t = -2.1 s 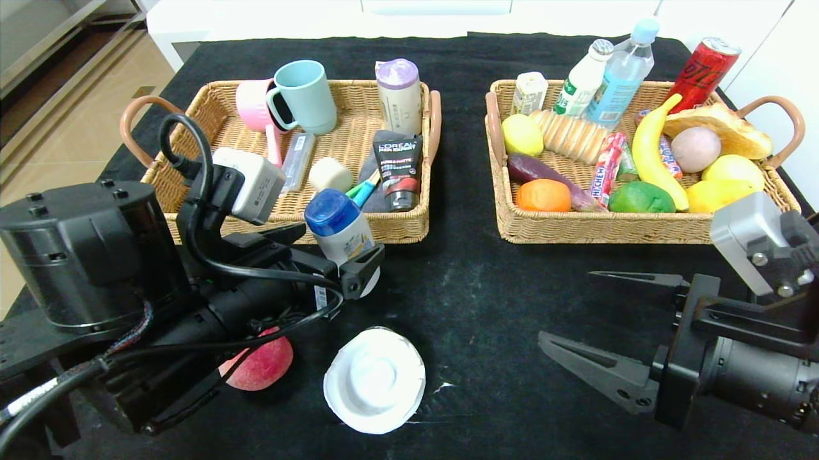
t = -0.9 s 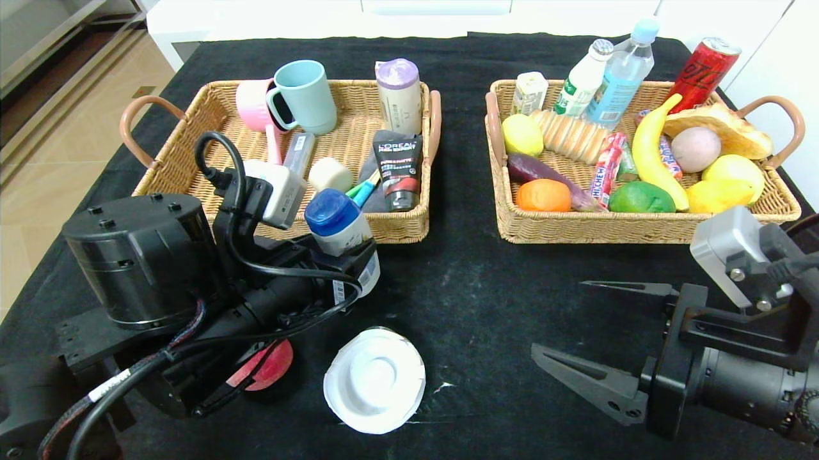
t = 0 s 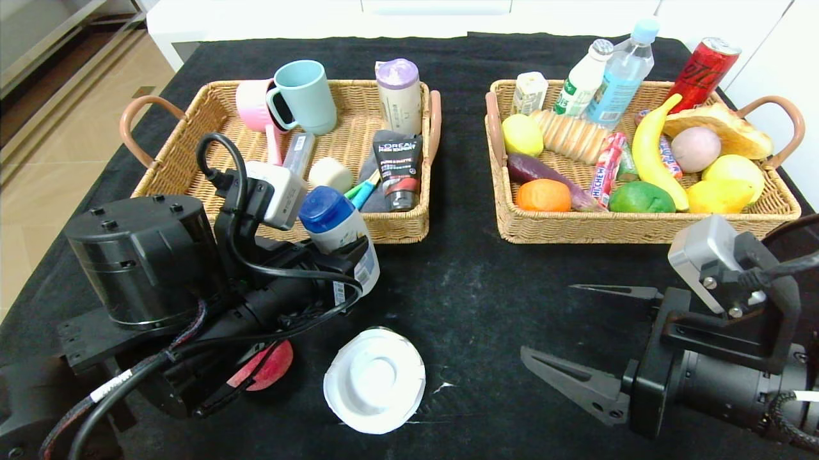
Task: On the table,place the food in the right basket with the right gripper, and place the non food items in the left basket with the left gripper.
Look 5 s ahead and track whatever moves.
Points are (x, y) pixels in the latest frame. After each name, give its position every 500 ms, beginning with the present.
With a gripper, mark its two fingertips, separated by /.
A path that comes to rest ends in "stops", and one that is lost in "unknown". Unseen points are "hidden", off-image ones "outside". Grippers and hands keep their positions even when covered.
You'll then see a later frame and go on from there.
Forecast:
white shampoo bottle with blue cap: (340, 240) (337, 239) (314, 208) (260, 155) (209, 114) (205, 109) (223, 126) (239, 148) (249, 174) (247, 185) (241, 180)
robot's left gripper: (341, 236)/(364, 243) (340, 235)/(363, 242) (327, 208)/(353, 215) (276, 162)/(304, 166) (218, 111)/(246, 110) (210, 111)/(236, 110) (226, 127)/(251, 126) (230, 137)/(271, 137) (217, 136)/(280, 137) (206, 147)/(281, 152) (202, 177)/(284, 191)
robot's right gripper: (530, 352)/(575, 292) (529, 354)/(574, 294) (528, 355)/(574, 294) (526, 358)/(572, 297) (523, 363)/(568, 301) (520, 363)/(566, 300) (519, 365)/(565, 301) stops

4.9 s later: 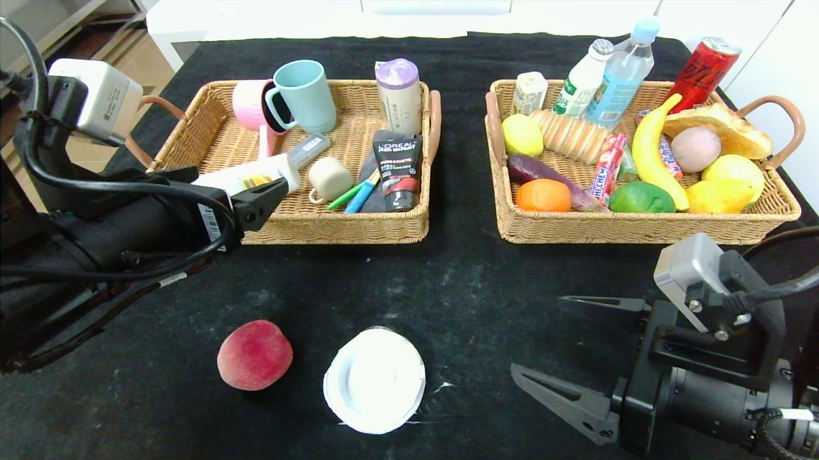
robot's left gripper: (202, 170)/(284, 182) (221, 223)/(301, 245) (257, 268)/(332, 303) (279, 292)/(348, 336) (291, 301)/(352, 358) (308, 299)/(364, 360) (324, 301)/(377, 360) (330, 306)/(381, 365) (339, 322)/(370, 359) (351, 340)/(354, 344) (353, 342)/(356, 346)
robot's right gripper: (519, 370)/(565, 304) (519, 369)/(565, 303) (522, 369)/(567, 302) (525, 365)/(570, 296) (550, 346)/(596, 275) (562, 341)/(606, 268) (574, 333)/(618, 260) stops

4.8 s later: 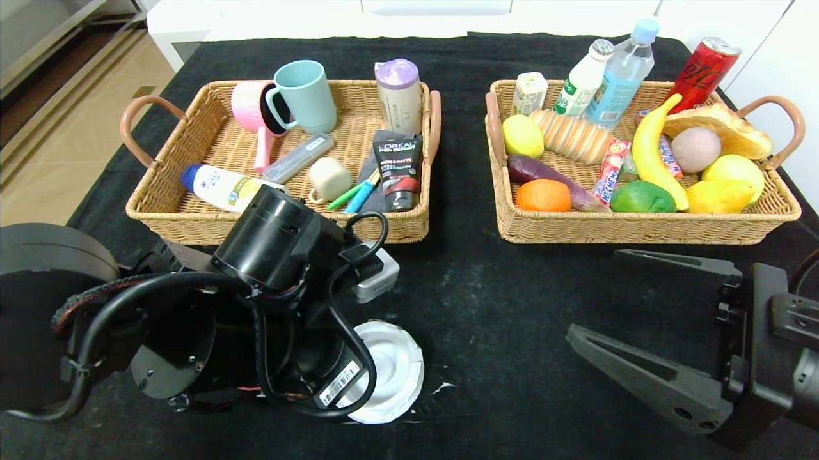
white bowl: (374, 372) (374, 372) (370, 359) (368, 317) (364, 222) (349, 164) (334, 137) (299, 127) (278, 133) (288, 152) (294, 156)
robot's left gripper: (352, 341)/(355, 345) (354, 343)/(357, 347) (348, 331)/(351, 335) (337, 293)/(341, 297) (326, 226)/(331, 229) (311, 155)/(316, 156) (299, 132)/(304, 132) (264, 122)/(269, 123) (240, 128)/(245, 128) (222, 133)/(260, 135) (207, 147)/(268, 153)
robot's right gripper: (577, 332)/(621, 259) (577, 333)/(621, 259) (579, 333)/(622, 259) (585, 332)/(627, 257) (593, 329)/(634, 252) (595, 327)/(636, 251) (596, 326)/(637, 250) (594, 331)/(635, 253) stops

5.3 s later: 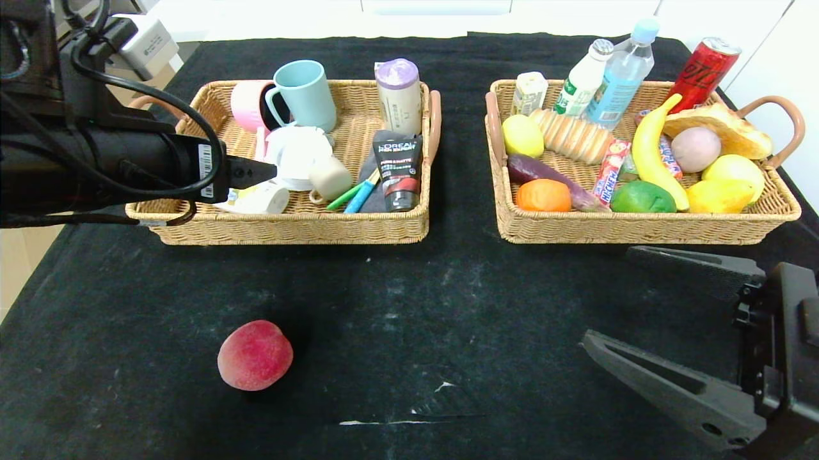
red peach: (255, 355) (255, 355) (255, 355) (255, 355) (255, 355) (255, 355) (257, 353) (258, 352) (258, 351) (278, 340) (317, 325)
robot's left gripper: (200, 160)/(270, 169) (178, 224)/(256, 238) (179, 294)/(256, 316) (196, 341)/(269, 369) (207, 354)/(279, 382) (223, 354)/(292, 379) (236, 360)/(281, 376) (241, 360)/(283, 375) (240, 359)/(282, 375) (253, 353)/(295, 374) (300, 322)/(342, 343)
robot's right gripper: (592, 337)/(633, 256) (590, 341)/(632, 259) (590, 343)/(632, 260) (590, 346)/(631, 262) (589, 347)/(631, 263) (589, 349)/(630, 264) (588, 350)/(630, 265) (588, 358)/(628, 269) (598, 357)/(637, 265) (600, 350)/(639, 261) (632, 312)/(673, 231)

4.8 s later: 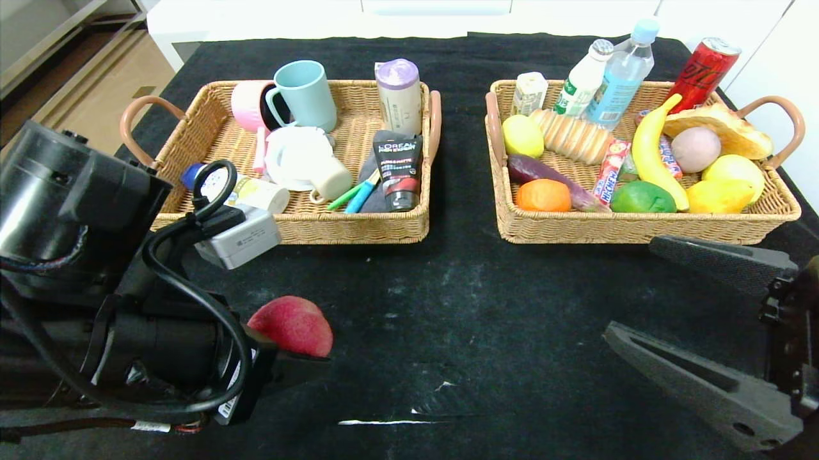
red peach: (289, 333) (360, 313) (430, 293) (497, 276) (506, 290) (515, 305) (522, 316) stops
robot's left gripper: (277, 340)/(319, 363) (353, 307)/(395, 326) (435, 280)/(481, 294) (477, 283)/(525, 297) (493, 305)/(539, 322) (489, 314)/(541, 335) (481, 308)/(547, 335) (457, 312)/(530, 351) (416, 298)/(483, 354) (367, 309)/(419, 377) (336, 315)/(384, 378)
robot's right gripper: (616, 328)/(658, 245) (661, 289)/(701, 212) (687, 264)/(731, 193) (687, 265)/(731, 194) (680, 273)/(724, 199) (671, 279)/(716, 204) (666, 284)/(711, 208) (656, 287)/(703, 212) (638, 293)/(687, 220) (610, 301)/(664, 234) (586, 301)/(647, 240)

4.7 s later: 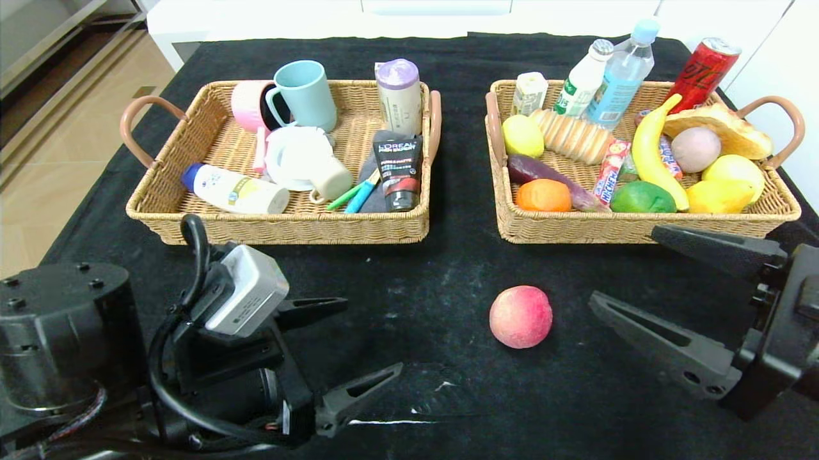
robot's left gripper: (346, 307)/(395, 372) (336, 317)/(384, 381) (337, 316)/(385, 378) (337, 320)/(384, 382) (332, 316)/(380, 378) (327, 313)/(375, 376) (326, 314)/(374, 377) (326, 316)/(374, 380) (328, 319)/(375, 382) stops
robot's right gripper: (598, 300)/(657, 236) (584, 301)/(655, 251) (550, 277)/(640, 268) (526, 288)/(618, 286) (504, 298)/(593, 296) (489, 310)/(576, 307) (487, 315)/(572, 311) (487, 316)/(571, 312) (484, 309)/(565, 307) (484, 302)/(562, 303) (495, 305)/(548, 305)

